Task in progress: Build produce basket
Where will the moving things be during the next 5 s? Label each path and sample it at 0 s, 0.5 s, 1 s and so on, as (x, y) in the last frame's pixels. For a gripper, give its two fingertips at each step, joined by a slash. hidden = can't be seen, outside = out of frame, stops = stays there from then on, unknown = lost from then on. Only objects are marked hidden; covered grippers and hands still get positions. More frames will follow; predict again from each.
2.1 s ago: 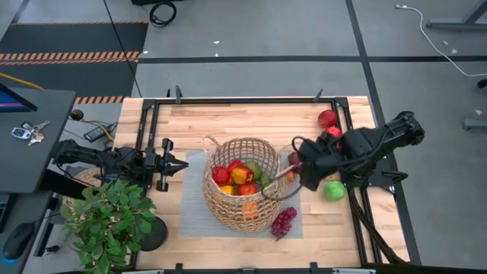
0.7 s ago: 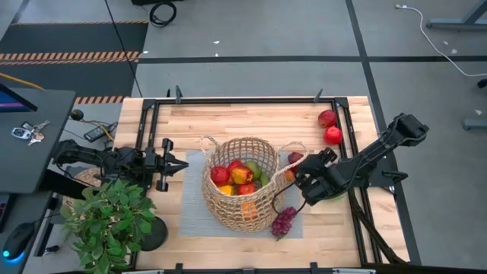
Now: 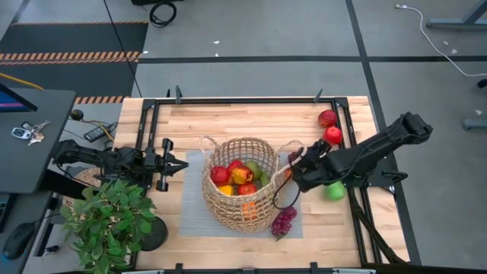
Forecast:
dark red apple: (298, 162) (298, 162) (298, 162) (298, 162) (298, 163) (304, 165) (311, 167) (318, 169) (321, 170) (311, 157) (289, 127)
robot's right gripper: (294, 164)/(306, 148) (309, 137)/(325, 127) (300, 129)/(315, 122) (289, 147)/(303, 139) (292, 155)/(307, 148) (293, 164)/(308, 156) (305, 167)/(320, 158) (308, 173)/(323, 163) (314, 178)/(329, 168) (305, 164)/(318, 153) (280, 129)/(295, 119)

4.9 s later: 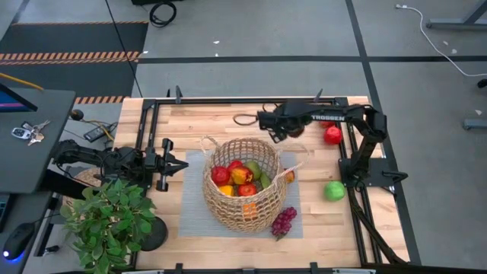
dark red apple: (294, 128) (271, 126) (257, 135) (257, 148) (257, 153) (256, 150) (251, 153) (243, 143) (236, 145) (222, 145) (218, 141)
robot's right gripper: (286, 132)/(301, 123) (259, 128)/(273, 114) (257, 153)/(262, 131) (261, 169)/(254, 146) (265, 160)/(249, 148) (266, 152)/(248, 149) (258, 167)/(242, 153) (238, 150)/(249, 132) (232, 160)/(243, 149) (213, 141)/(221, 147) (214, 140)/(221, 143)

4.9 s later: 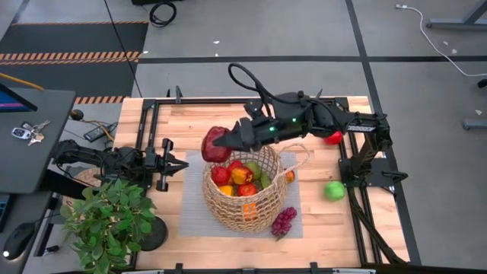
dark red apple: (217, 145) (221, 125) (229, 139) (236, 152) (241, 156) stops
robot's right gripper: (214, 142)/(221, 146) (218, 131)/(227, 121) (229, 138)/(236, 121) (238, 165)/(244, 149) (246, 168)/(252, 153) (245, 172)/(249, 156) (246, 173)/(249, 157) (244, 166)/(248, 147) (264, 180)/(265, 157) (294, 189)/(298, 165) (300, 200)/(305, 181)

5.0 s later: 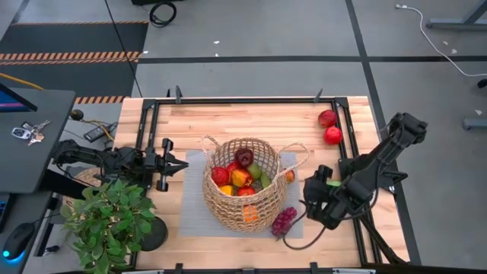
red and yellow apple: (286, 175) (286, 175) (286, 175) (286, 173) (287, 170) (289, 168) (293, 175) (298, 195) (290, 197) (277, 184) (265, 178)
robot's right gripper: (300, 200)/(305, 181) (289, 181)/(299, 166) (285, 177)/(295, 164) (293, 175)/(303, 162) (284, 175)/(294, 161) (285, 173)/(293, 162) (288, 169)/(295, 159) (302, 207)/(300, 196) (298, 215)/(289, 200) (271, 186)/(271, 167) (255, 169)/(257, 154)

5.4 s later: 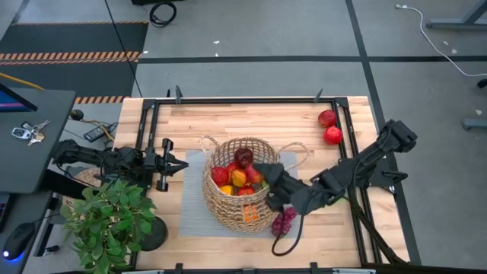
red and yellow apple: (255, 174) (249, 168) (242, 163) (238, 158) (238, 158) (236, 160) (234, 162) (231, 161) stops
robot's right gripper: (256, 170)/(253, 164) (256, 172)/(253, 166) (244, 180)/(242, 165) (233, 164)/(237, 150) (236, 169)/(239, 157) (238, 180)/(241, 168) (237, 182)/(237, 168) (240, 166)/(242, 152) (245, 157)/(250, 140) (277, 123)/(289, 109) (301, 113)/(315, 106)

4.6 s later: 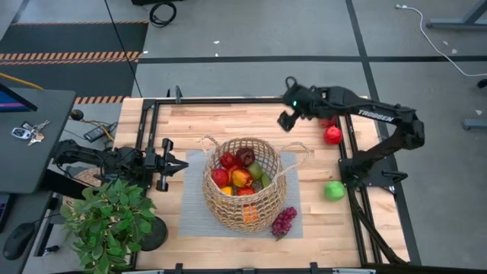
red apple: (327, 119) (327, 119) (327, 119) (327, 119) (324, 120) (310, 123) (309, 124) (309, 125) (309, 125) (301, 118) (288, 106)
robot's right gripper: (281, 115)/(294, 103) (304, 117)/(318, 110) (312, 115)/(326, 108) (315, 116)/(332, 111) (311, 124)/(328, 118) (300, 122)/(315, 114) (298, 119)/(314, 112) (300, 121)/(316, 117) (300, 122)/(314, 118) (291, 115)/(304, 112) (289, 101)/(288, 91)

